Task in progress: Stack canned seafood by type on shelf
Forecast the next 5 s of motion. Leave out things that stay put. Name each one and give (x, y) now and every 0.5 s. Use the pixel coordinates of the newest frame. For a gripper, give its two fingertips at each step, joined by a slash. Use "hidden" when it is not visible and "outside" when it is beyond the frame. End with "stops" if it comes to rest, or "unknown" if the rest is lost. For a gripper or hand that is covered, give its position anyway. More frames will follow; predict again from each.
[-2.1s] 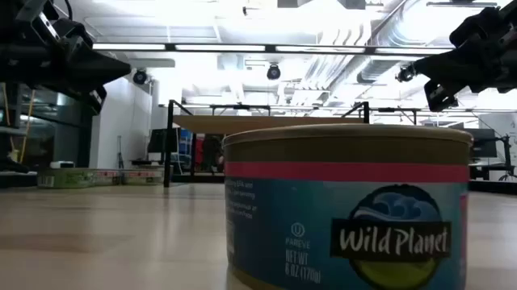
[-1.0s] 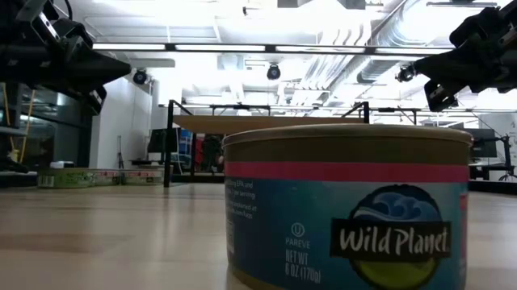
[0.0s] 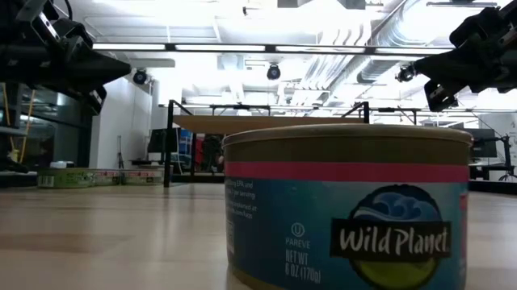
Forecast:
blue Wild Planet can with pink stripe: (347, 209) (347, 209) (347, 209) (347, 209) (347, 209) (347, 209) (321, 205) (206, 184) (190, 183) (187, 183) (180, 180)
robot's left gripper: (130, 71)/(130, 71) (131, 70)/(131, 70) (157, 36)/(157, 36) outside outside (100, 5)/(100, 5) (110, 5)/(110, 5) (147, 6)/(147, 6) (157, 96)/(157, 96) (158, 151)/(158, 151) (152, 165)/(152, 165)
robot's right gripper: (414, 68)/(414, 68) (414, 68)/(414, 68) (414, 68)/(414, 68) (412, 9)/(412, 9) outside outside (323, 176)/(323, 176) (210, 150)/(210, 150) (318, 98)/(318, 98) (279, 148)/(279, 148) (220, 176)/(220, 176)

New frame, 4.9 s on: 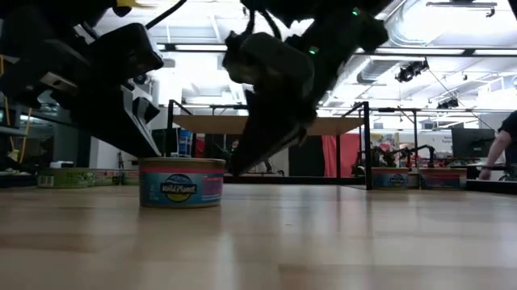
blue Wild Planet can with pink stripe: (182, 183) (171, 165) (163, 164) (155, 163) (159, 163) (156, 163) (147, 162) (143, 161) (130, 161) (137, 162) (143, 162)
robot's left gripper: (154, 162)/(154, 162) (140, 180)/(140, 180) (109, 165)/(109, 165) (87, 69)/(87, 69) (89, 17)/(89, 17) outside outside outside (70, 83)/(70, 83) outside outside
robot's right gripper: (227, 175)/(227, 175) (183, 122)/(183, 122) (170, 50)/(170, 50) (186, 80)/(179, 91) (190, 116)/(170, 113) (184, 125)/(164, 119) (183, 147)/(162, 139) (199, 131)/(183, 137) (283, 148)/(257, 162) (200, 120)/(178, 121) (182, 125)/(155, 114)

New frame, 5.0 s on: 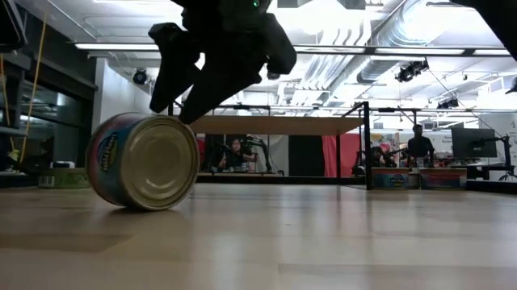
blue Wild Planet can with pink stripe: (143, 162) (137, 162) (132, 162) (178, 89) (249, 73) (328, 72) (324, 89) (323, 107) stops
robot's left gripper: outside outside outside (37, 1)/(37, 1) outside outside outside outside outside outside outside
robot's right gripper: (183, 123)/(156, 113) (171, 126)/(147, 119) (158, 157)/(145, 154) (178, 69)/(175, 80) (361, 87)/(353, 96) (331, 67)/(333, 64) (333, 98)/(331, 90) (329, 112)/(326, 103) (330, 106)/(328, 96) (354, 59)/(358, 63) (413, 125)/(413, 125)

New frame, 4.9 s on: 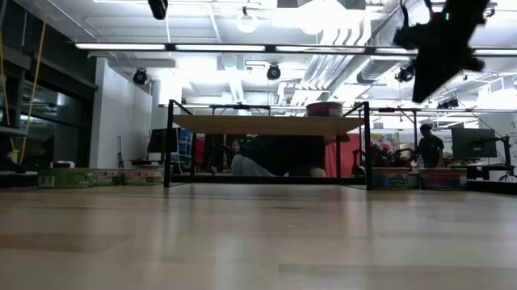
green seafood can: (66, 178) (66, 178) (66, 178) (66, 178) (66, 178) (86, 178) (179, 183) (218, 185) (219, 185) (221, 185) (227, 181)
robot's left gripper: outside outside outside (143, 99)/(143, 99) (90, 152)/(90, 152) (99, 176)/(99, 176) (218, 169)/(218, 169) (188, 122)/(188, 122) (183, 157)/(183, 157) (193, 173)/(193, 173) (181, 193)/(181, 193)
robot's right gripper: (415, 108)/(416, 108) (401, 152)/(401, 152) (402, 154)/(402, 154) (386, 114)/(386, 114) (377, 97)/(377, 97) (377, 84)/(377, 84) (382, 58)/(382, 58) (345, 124)/(345, 124) (274, 178)/(274, 178) (262, 178)/(262, 178) (221, 114)/(221, 114)

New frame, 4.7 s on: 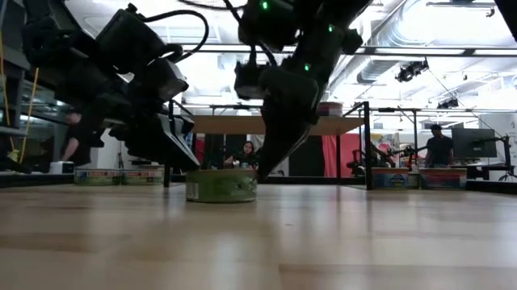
green seafood can: (221, 185) (230, 179) (239, 172) (248, 165) (246, 162) (287, 84) (280, 59) (273, 85) (281, 97) (287, 108) (286, 110)
robot's left gripper: (191, 179)/(191, 179) (170, 192)/(170, 192) (169, 145)/(169, 145) (168, 120)/(168, 120) (170, 29)/(170, 29) outside outside stops
robot's right gripper: (258, 173)/(258, 173) (219, 77)/(219, 78) (250, 93)/(250, 100) (264, 145)/(248, 147) (239, 153)/(234, 153) (295, 66)/(294, 72) (285, 50)/(291, 59) (285, 87)/(289, 95) (289, 94)/(296, 108) (283, 92)/(294, 111) (287, 89)/(303, 103)

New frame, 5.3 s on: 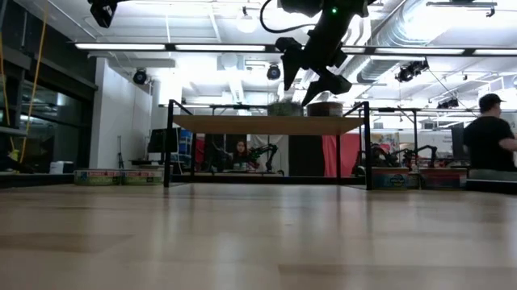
robot's left gripper: outside outside outside outside outside outside outside outside (114, 28)/(114, 28) (104, 17)/(104, 17) (133, 26)/(133, 26)
robot's right gripper: (287, 90)/(303, 105) (281, 89)/(298, 104) (264, 95)/(279, 111) (271, 94)/(285, 110) (280, 53)/(304, 71) outside outside outside (447, 100)/(447, 100) (430, 78)/(430, 78) (402, 51)/(402, 51)

